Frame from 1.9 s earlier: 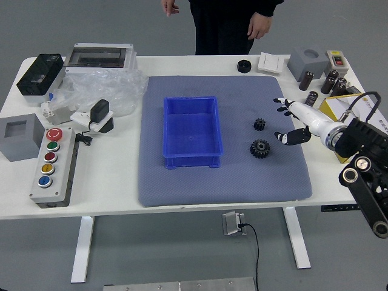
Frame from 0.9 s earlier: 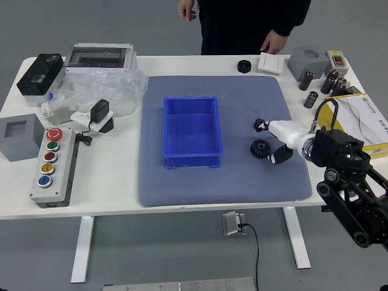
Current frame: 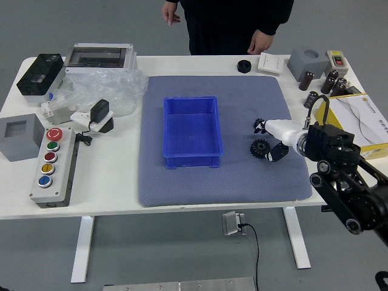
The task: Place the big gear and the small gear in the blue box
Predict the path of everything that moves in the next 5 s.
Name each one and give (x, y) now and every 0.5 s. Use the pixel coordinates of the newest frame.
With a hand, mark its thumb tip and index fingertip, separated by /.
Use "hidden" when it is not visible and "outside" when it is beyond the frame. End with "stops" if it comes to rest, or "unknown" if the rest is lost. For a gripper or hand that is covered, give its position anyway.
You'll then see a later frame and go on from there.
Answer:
big black gear: (260, 149) (260, 149) (260, 149) (259, 149) (259, 148) (261, 144) (261, 128) (246, 112) (214, 111) (188, 129) (173, 147)
white robot hand: (266, 155)/(255, 132) (264, 159)/(253, 138) (261, 161)/(250, 141) (258, 160)/(249, 144) (256, 159)/(251, 144) (257, 153)/(252, 139) (257, 138)/(253, 123) (241, 123)/(236, 106) (211, 123)/(204, 105) (194, 129)/(185, 100) (203, 129)/(196, 89)
human hand on the left: (170, 25)/(179, 21) (171, 25)/(178, 21) (170, 25)/(177, 21) (175, 24)/(175, 26) (178, 22)/(177, 25) (181, 18)/(180, 21) (177, 11)/(183, 10) (195, 12)/(193, 18) (199, 10)/(197, 15) (198, 9)/(198, 12) (195, 11)/(197, 12)
human hand on the right: (249, 52)/(251, 55) (250, 53)/(253, 55) (254, 51)/(257, 54) (262, 50)/(266, 52) (263, 49)/(267, 51) (265, 50)/(269, 52) (269, 46)/(275, 54) (264, 42)/(265, 52) stops

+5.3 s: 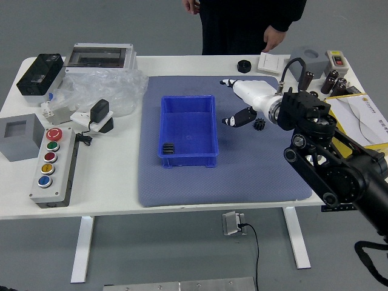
small black gear: (259, 124) hidden (259, 124) (259, 124) (259, 124) (259, 124) (260, 125) (261, 125) (263, 123) (265, 119) (267, 116)
white robot hand: (223, 121)/(220, 82) (246, 126)/(246, 111) (254, 125)/(253, 113) (255, 128)/(252, 116) (256, 130)/(253, 118) (257, 132)/(253, 121) (257, 132)/(253, 121) (259, 132)/(255, 122) (261, 128)/(257, 119) (263, 125)/(260, 116) (265, 121)/(262, 112)
human hand on the left: (193, 13)/(197, 12) (191, 14)/(196, 13) (190, 15)/(196, 14) (190, 16)/(197, 15) (192, 15)/(198, 15) (195, 16)/(199, 13) (186, 19)/(192, 16) (179, 32)/(182, 39) (175, 49)/(176, 60) (172, 66)/(171, 79) (169, 83)/(166, 98)
human hand on the right: (265, 41)/(264, 52) (266, 41)/(264, 52) (266, 42)/(265, 52) (268, 45)/(268, 53) (268, 48)/(270, 53) (267, 50)/(270, 53) (265, 47)/(267, 53) (279, 48)/(281, 54) (277, 45)/(278, 51) (269, 42)/(270, 46) (262, 38)/(262, 42)

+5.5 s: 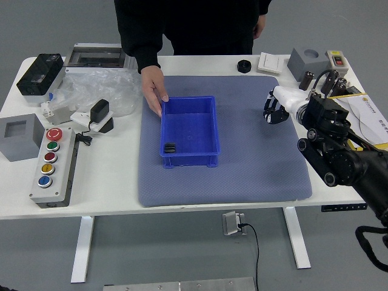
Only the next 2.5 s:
small black gear: (269, 112) (259, 98) (226, 94) (202, 111) (187, 137) (184, 151)
white robot hand: (267, 117)/(265, 109) (257, 103)/(254, 95) (225, 101)/(221, 91) (201, 118)/(196, 107) (190, 129)/(186, 110) (199, 117)/(198, 86)
human hand on the left: (166, 101)/(161, 117) (167, 100)/(161, 118) (167, 59)/(172, 72) (172, 45)/(178, 53) (174, 43)/(180, 47) (178, 42)/(181, 49)
human hand on the right: (255, 34)/(254, 38) (254, 35)/(253, 39) (255, 40)/(253, 44) (253, 42)/(252, 46) (252, 42)/(251, 46) (255, 40)/(254, 45)

